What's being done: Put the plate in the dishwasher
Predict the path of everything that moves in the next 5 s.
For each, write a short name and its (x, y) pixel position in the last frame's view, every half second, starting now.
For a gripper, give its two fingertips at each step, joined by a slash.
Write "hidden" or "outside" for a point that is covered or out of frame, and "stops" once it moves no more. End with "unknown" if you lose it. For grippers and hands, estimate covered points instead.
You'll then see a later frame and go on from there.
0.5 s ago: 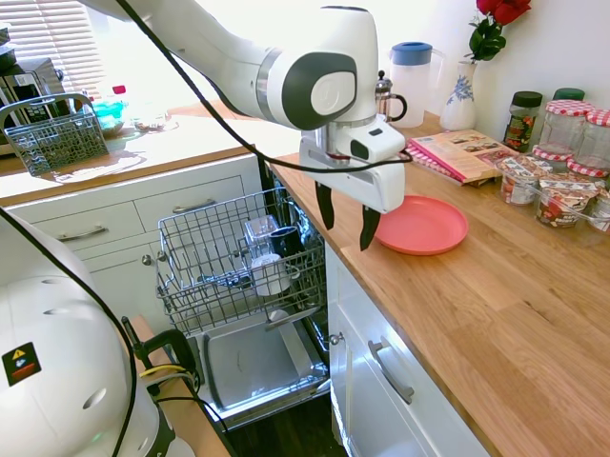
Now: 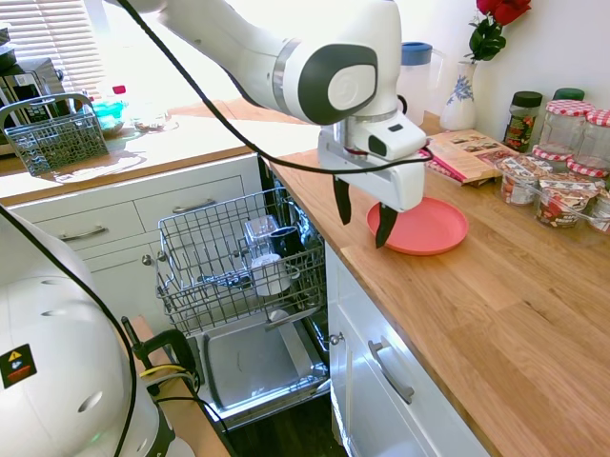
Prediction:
red plate: (417, 225) (417, 225) (417, 225) (416, 224) (412, 221) (409, 218) (402, 212) (365, 177) (274, 130) (211, 182) (204, 211)
robot gripper: (346, 224)/(378, 248) (381, 222)/(412, 250) (412, 221)/(440, 252) (416, 226)/(441, 256) (423, 230)/(439, 251) (429, 237)/(436, 247) (426, 228)/(429, 236) (391, 172)/(393, 177) (295, 107)/(298, 111) (222, 152)/(223, 155) (204, 179)/(206, 182)

